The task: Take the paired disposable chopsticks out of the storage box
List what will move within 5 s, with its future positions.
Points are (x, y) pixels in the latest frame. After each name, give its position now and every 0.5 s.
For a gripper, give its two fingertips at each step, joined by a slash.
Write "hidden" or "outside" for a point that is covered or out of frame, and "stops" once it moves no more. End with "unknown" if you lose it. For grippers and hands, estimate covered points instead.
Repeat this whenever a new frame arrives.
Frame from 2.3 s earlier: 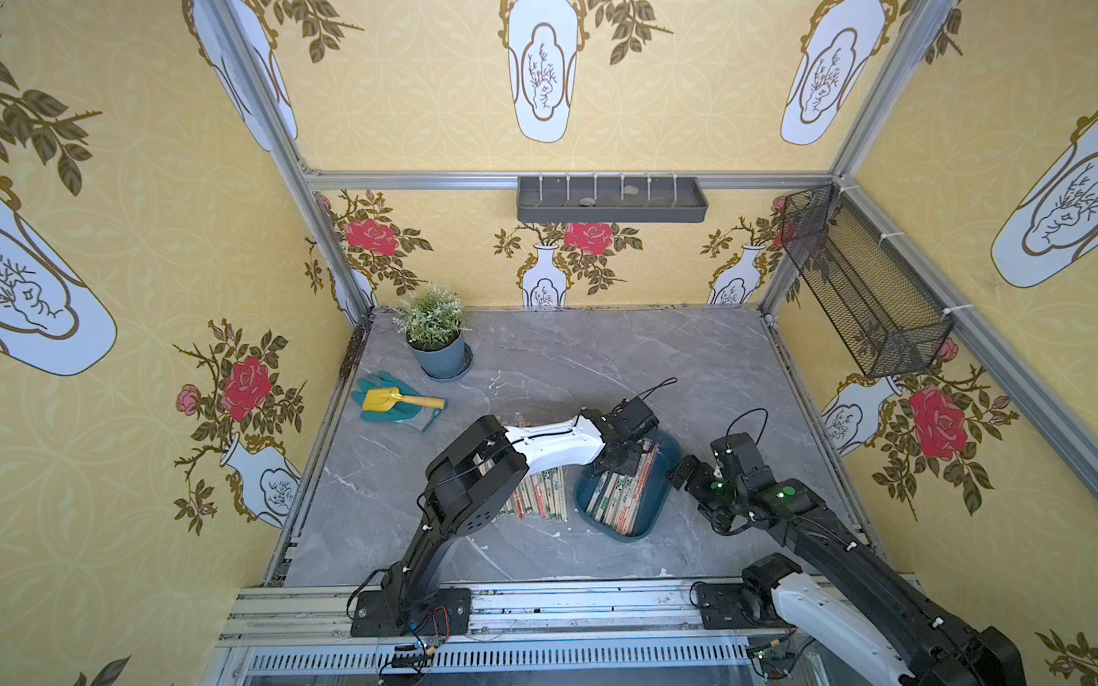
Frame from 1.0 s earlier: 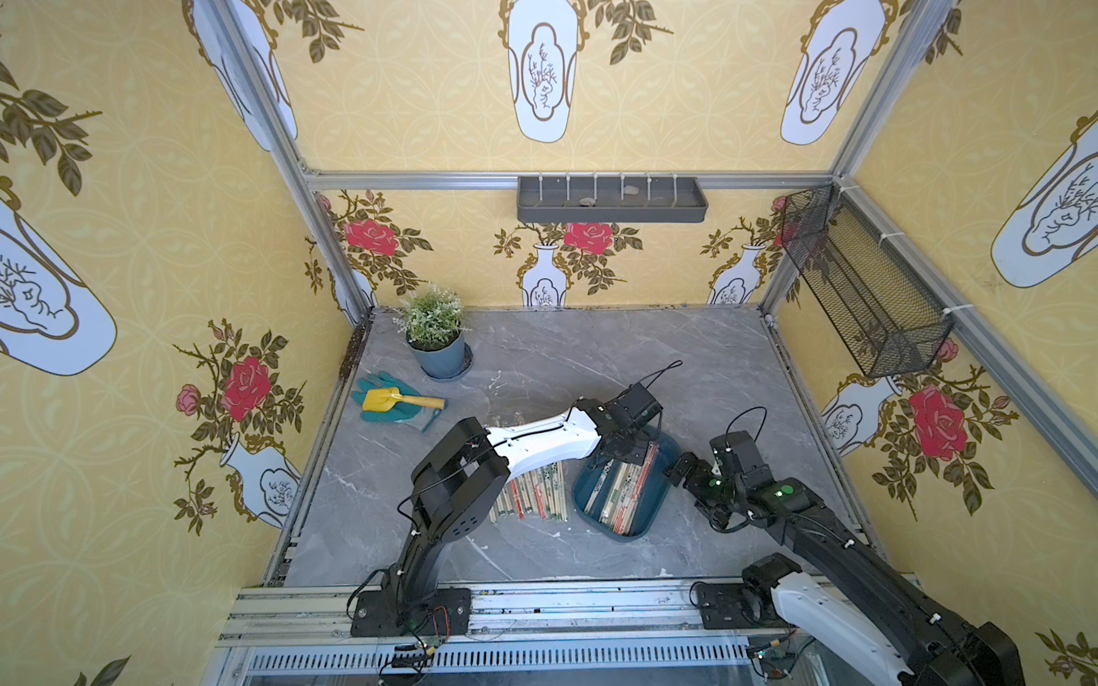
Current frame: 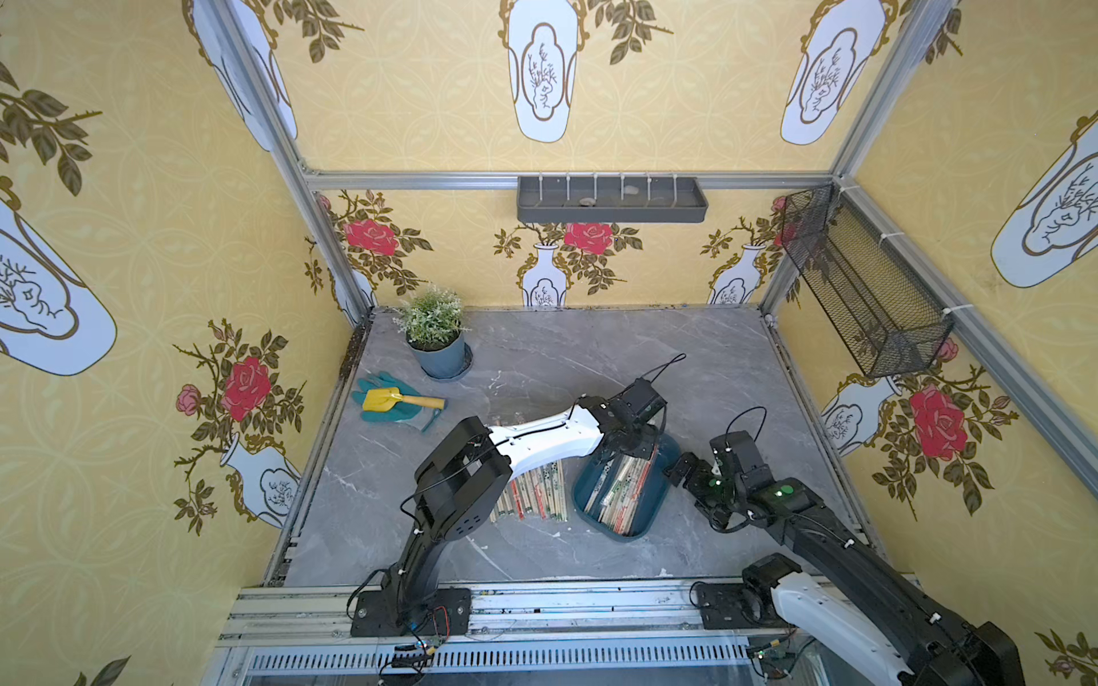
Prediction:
wrapped chopstick pair with green print: (609, 473) (610, 472) (611, 472) (610, 472) (609, 472) (571, 461) (533, 450) (479, 449) (468, 473) stops
robot's left gripper: (641, 443)/(642, 443) (636, 441)/(648, 445) (632, 440)/(645, 444) (621, 434)/(638, 439) (615, 444)/(629, 449) (627, 444)/(630, 444) (586, 413)/(589, 413) (491, 438)/(493, 438) (463, 453)/(466, 452) (467, 462)/(477, 459) (467, 444)/(486, 436)
robot's right gripper: (664, 471)/(695, 502) (665, 471)/(695, 501) (665, 470)/(695, 501) (664, 471)/(695, 502) (665, 471)/(695, 501) (664, 466)/(695, 496) (655, 456)/(686, 484) (634, 461)/(668, 482) (638, 460)/(672, 482) (641, 463)/(676, 486) (645, 462)/(679, 487)

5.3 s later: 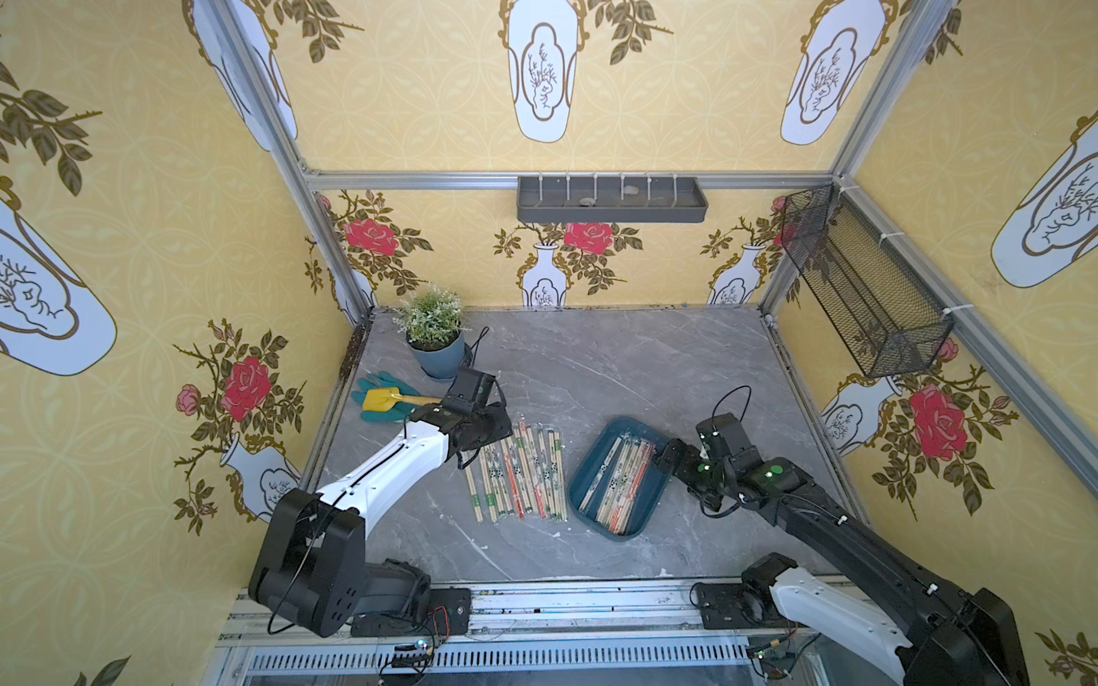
teal storage box: (621, 477) (622, 478) (633, 487) (640, 492) (638, 491) (636, 490) stops
robot's left gripper: (491, 431)/(511, 423) (558, 431)/(578, 427) (599, 453)/(618, 448) (601, 421)/(623, 420) (623, 441)/(645, 448) (631, 461)/(653, 470) (628, 459)/(649, 468) (629, 456)/(651, 464) (638, 456)/(647, 459) (619, 461)/(629, 464) (617, 469)/(626, 473)
robot's right gripper: (653, 459)/(687, 485) (665, 465)/(698, 493) (673, 465)/(704, 494) (673, 455)/(704, 485) (676, 464)/(707, 494) (670, 475)/(699, 508) (659, 449)/(684, 481) (672, 445)/(697, 478) (676, 458)/(702, 491) stops

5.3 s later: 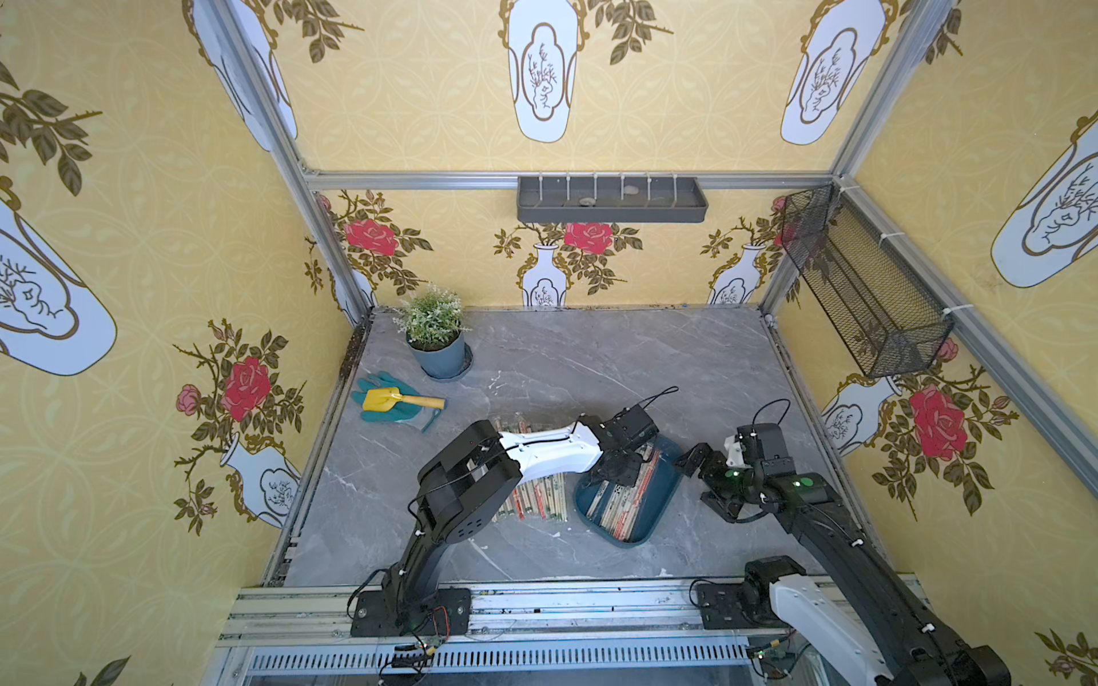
pale wrapped chopstick pair: (607, 480) (607, 480) (607, 480) (609, 482) (609, 482) (607, 481) (606, 480) (607, 480) (602, 473) (584, 462) (544, 468)
robot's left gripper: (617, 471)/(626, 475) (620, 474)/(629, 478) (624, 474)/(626, 474) (621, 463)/(622, 464) (611, 462)/(623, 466) (607, 463)/(614, 466) (607, 466)/(615, 469) (614, 467)/(616, 468) (614, 453)/(617, 454) (587, 430)/(590, 431) (508, 444)/(511, 443)
robot's right gripper: (673, 462)/(701, 495) (673, 461)/(700, 494) (672, 461)/(699, 494) (671, 461)/(698, 493) (671, 461)/(698, 493) (672, 461)/(698, 494) (672, 459)/(699, 492) (673, 447)/(700, 479) (680, 439)/(709, 468) (671, 435)/(698, 464) (635, 453)/(665, 476)

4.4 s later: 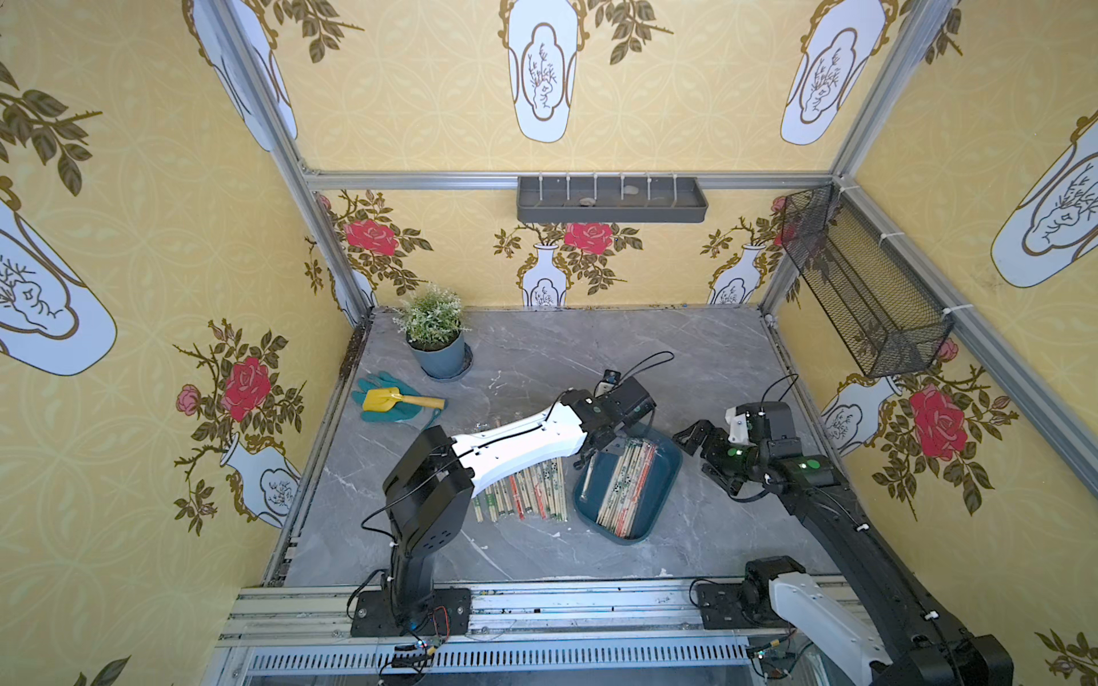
pale wrapped chopstick pair: (592, 461) (552, 466) (512, 472) (472, 477) (472, 478) (470, 478) (470, 478) (470, 478) hidden hidden hidden
robot's left gripper: (600, 432)/(602, 433) (522, 439)/(524, 438) (477, 458)/(480, 457) (470, 456)/(472, 455) (469, 455)/(478, 452) (472, 429)/(485, 425) (513, 415)/(527, 412) (593, 429)/(608, 430) (622, 447)/(635, 450) (617, 460)/(627, 464) (611, 467)/(620, 469)
robot's right gripper: (674, 437)/(702, 466) (643, 447)/(672, 471) (622, 461)/(654, 483) (623, 457)/(655, 479) (621, 453)/(654, 475) (620, 453)/(653, 475) (631, 451)/(663, 475) (661, 455)/(691, 484) (665, 465)/(696, 495) stops

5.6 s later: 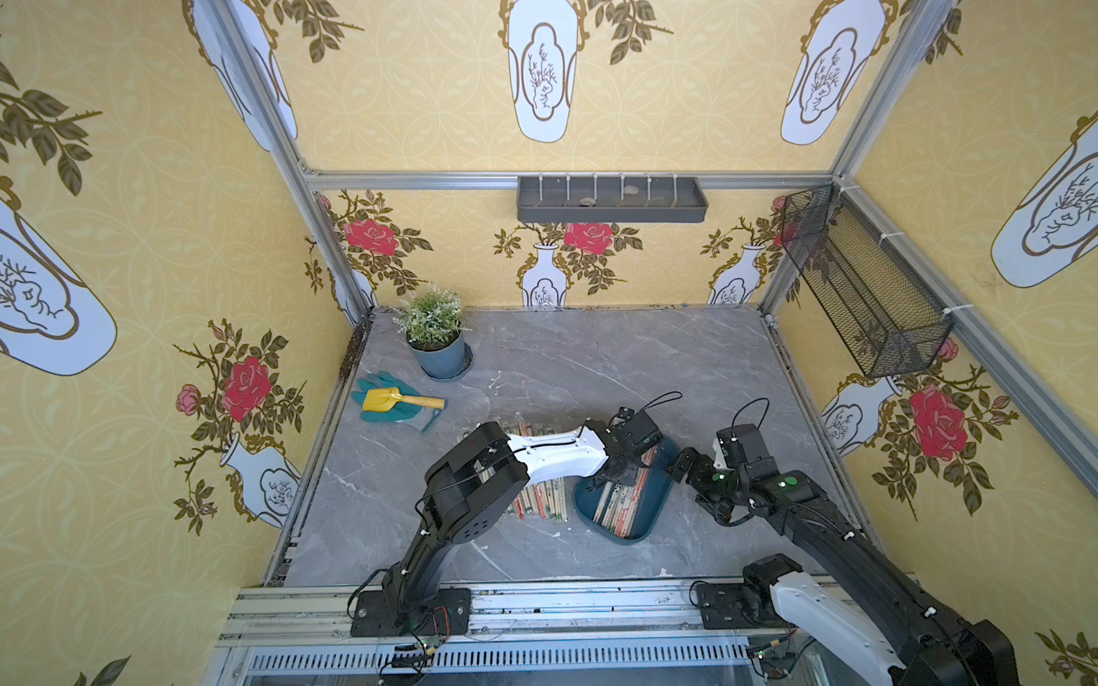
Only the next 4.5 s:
pale wrapped chopstick pair: (609, 482) (610, 477) (612, 471) (594, 460) (521, 459) (468, 473) stops
robot's left gripper: (613, 469)/(620, 471) (615, 469)/(617, 470) (619, 457)/(621, 458) (606, 433)/(608, 433) (529, 432)/(532, 432) (459, 459)/(462, 458) (453, 467)/(455, 466) (453, 463)/(464, 458) (460, 436)/(475, 430) (518, 415)/(535, 412)
robot's right gripper: (664, 468)/(695, 497) (665, 465)/(695, 495) (664, 463)/(695, 493) (662, 463)/(692, 493) (654, 457)/(684, 485) (643, 458)/(673, 485) (644, 456)/(674, 483) stops

